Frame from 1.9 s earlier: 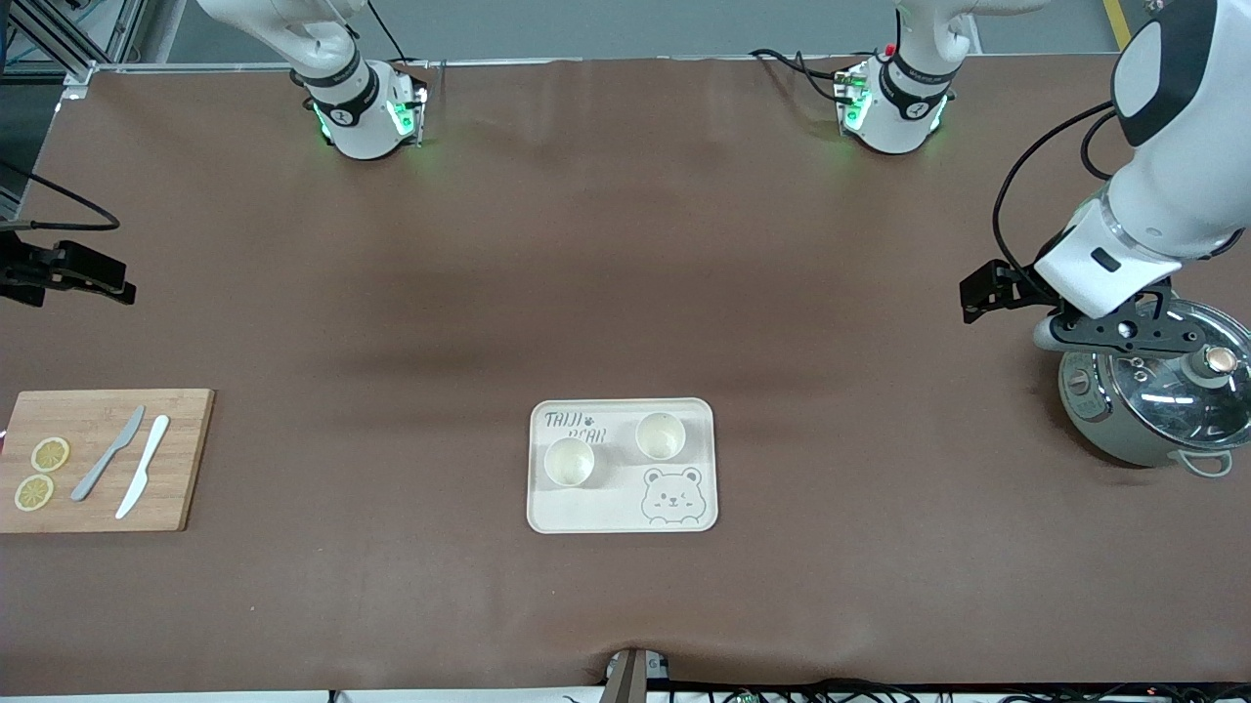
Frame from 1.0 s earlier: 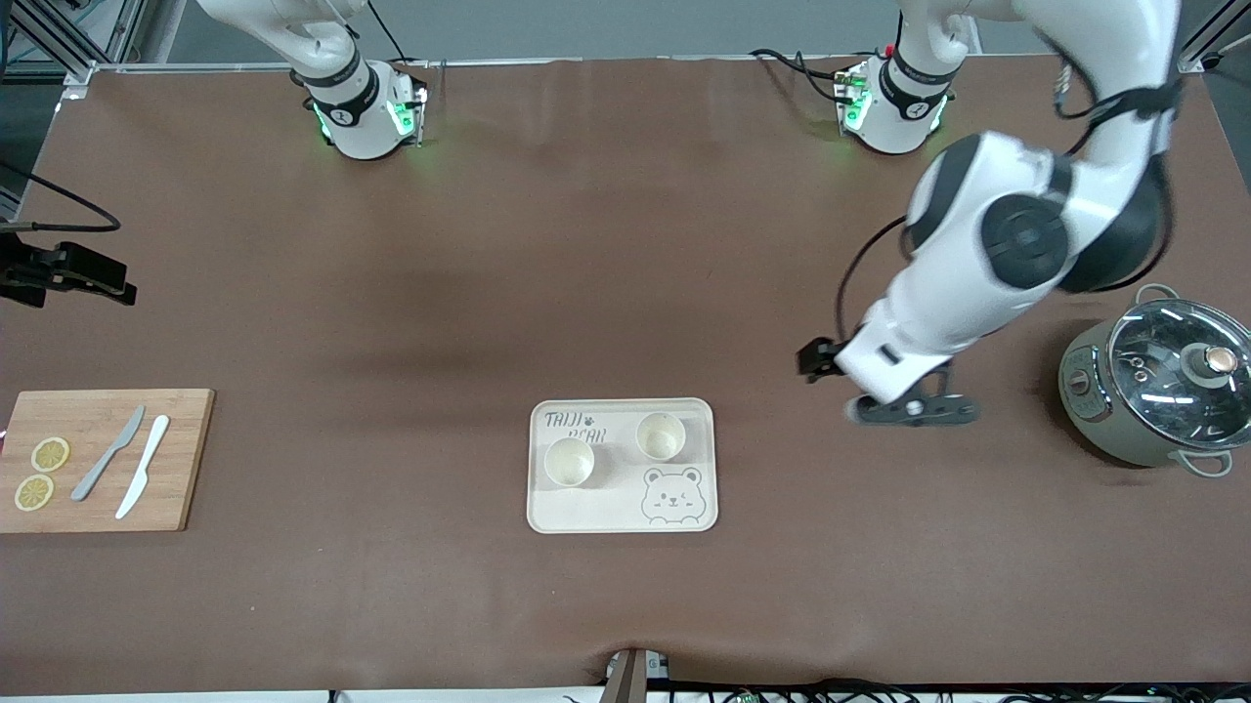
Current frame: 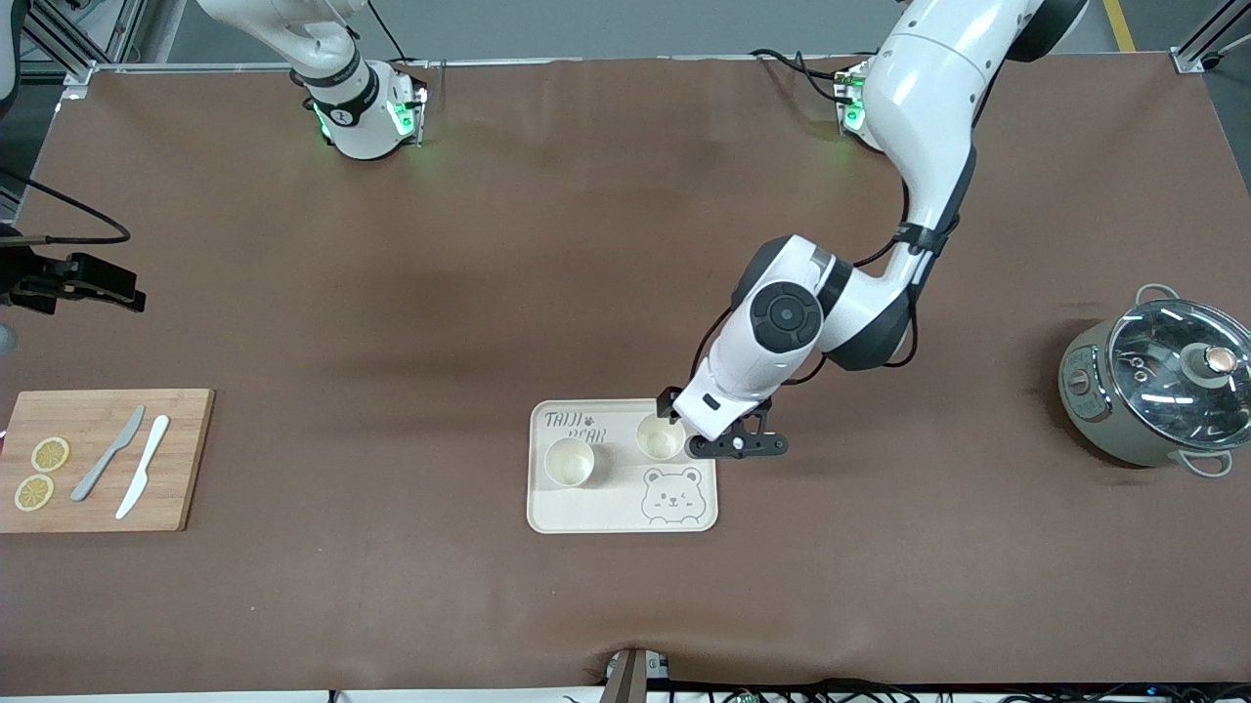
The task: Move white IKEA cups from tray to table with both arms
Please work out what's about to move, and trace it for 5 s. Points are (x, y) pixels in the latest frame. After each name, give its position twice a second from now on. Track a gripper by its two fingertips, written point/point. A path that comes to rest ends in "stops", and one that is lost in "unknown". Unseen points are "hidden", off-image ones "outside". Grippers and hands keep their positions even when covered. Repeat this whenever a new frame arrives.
white cup: (661, 435) (661, 435) (661, 435) (661, 435) (661, 435) (666, 434) (691, 426) (791, 394) (839, 365) (854, 364) (869, 364)
robot's left gripper: (672, 419)/(728, 418) (662, 433)/(716, 433) (655, 431)/(708, 433) (658, 433)/(712, 436) (659, 434)/(709, 435) (674, 437)/(686, 437) (705, 438)/(707, 437) (820, 398)/(822, 398) (862, 368)/(864, 368) (885, 369)/(887, 369) (913, 366)/(915, 366)
robot's right gripper: (59, 307)/(141, 304) (106, 340)/(184, 333) (226, 370)/(298, 361) (390, 391)/(456, 394) (453, 438)/(513, 443) (492, 457)/(549, 461) (503, 462)/(557, 466) (508, 464)/(560, 468) (516, 464)/(568, 467) stops

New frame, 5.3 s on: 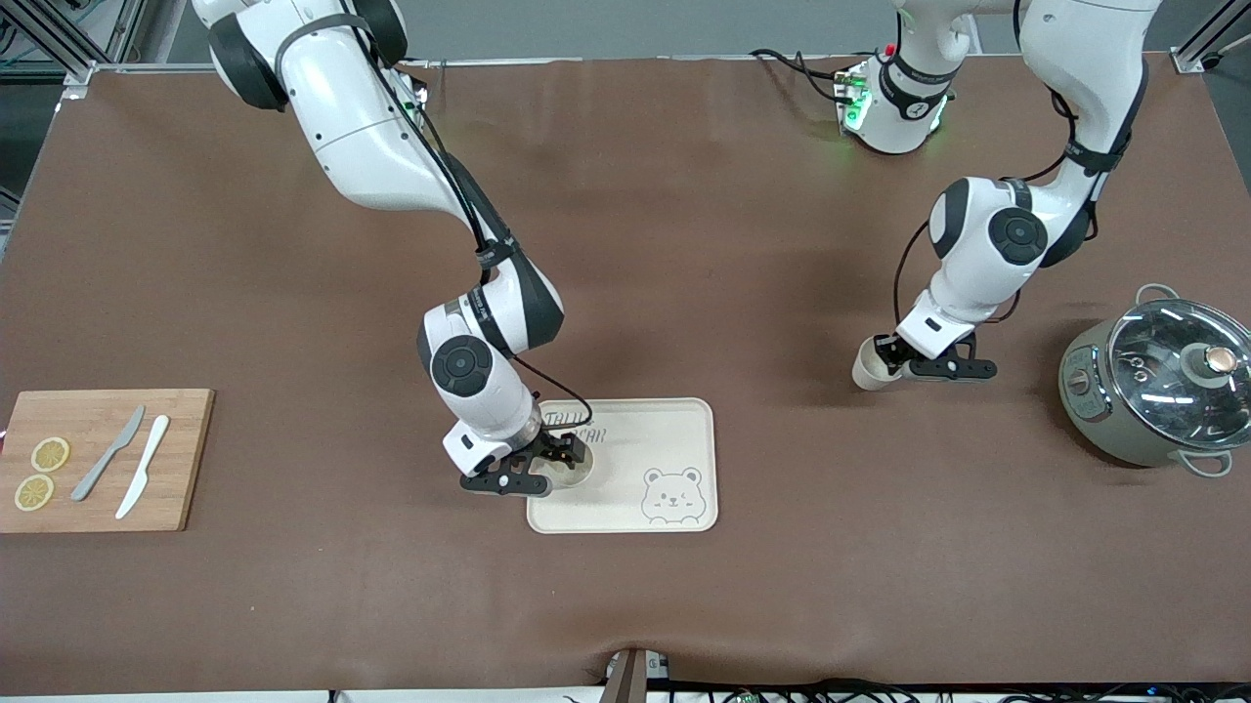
white cup: (567, 461) (563, 455) (561, 449) (557, 443) (420, 431) (319, 429) (264, 442) (284, 467) (295, 471) stops
robot's left gripper: (891, 371)/(893, 371) (880, 373)/(882, 373) (876, 363)/(912, 364) (903, 344)/(963, 345) (951, 360)/(1020, 360) (966, 360)/(1040, 361) (978, 318)/(1058, 322) (997, 300)/(1080, 304) (1061, 271)/(1146, 274) (1059, 266)/(1144, 268) (1032, 286)/(1118, 295)
robot's right gripper: (520, 462)/(572, 464) (535, 454)/(558, 454) (548, 453)/(550, 453) (546, 448)/(548, 448) (440, 432)/(442, 431) (245, 440)/(246, 440) (242, 452)/(243, 451) (265, 476)/(267, 475) (280, 480)/(281, 480) stops

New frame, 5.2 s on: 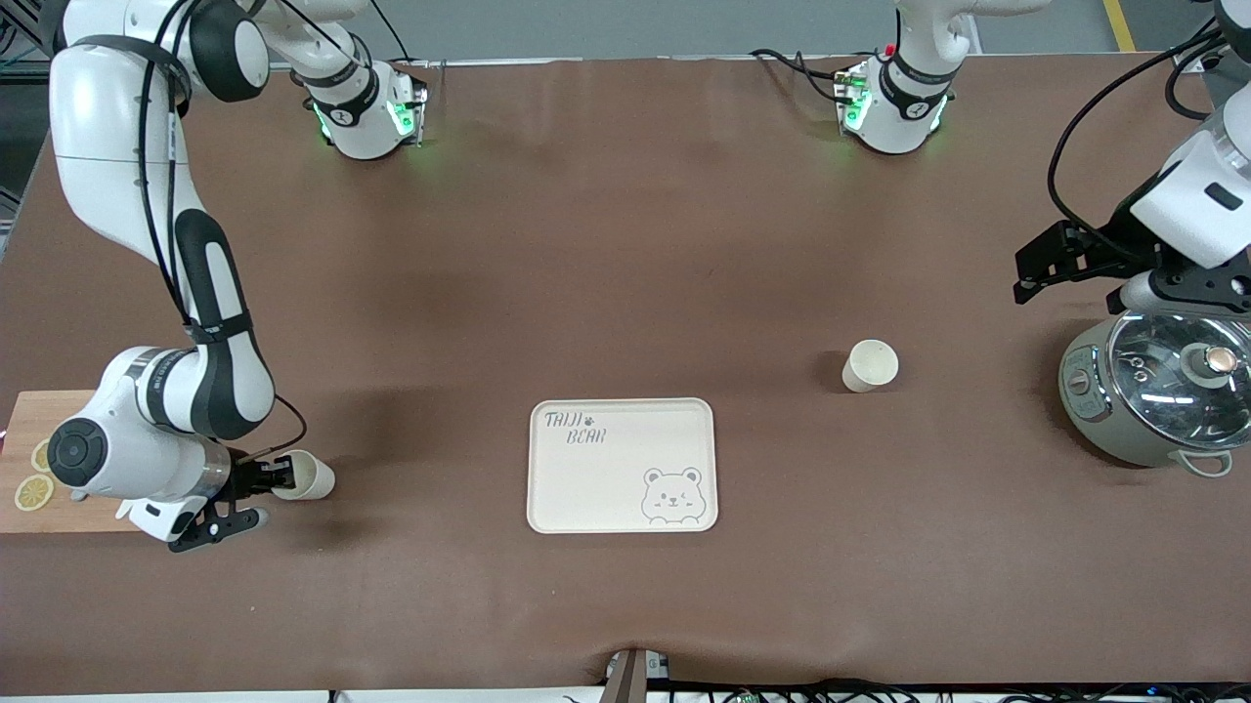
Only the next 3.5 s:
robot's right gripper: (280, 487)/(291, 483) (246, 498)/(297, 480) (179, 468)/(239, 448) (65, 326)/(140, 316) (5, 246)/(89, 243) outside/(81, 228) stops

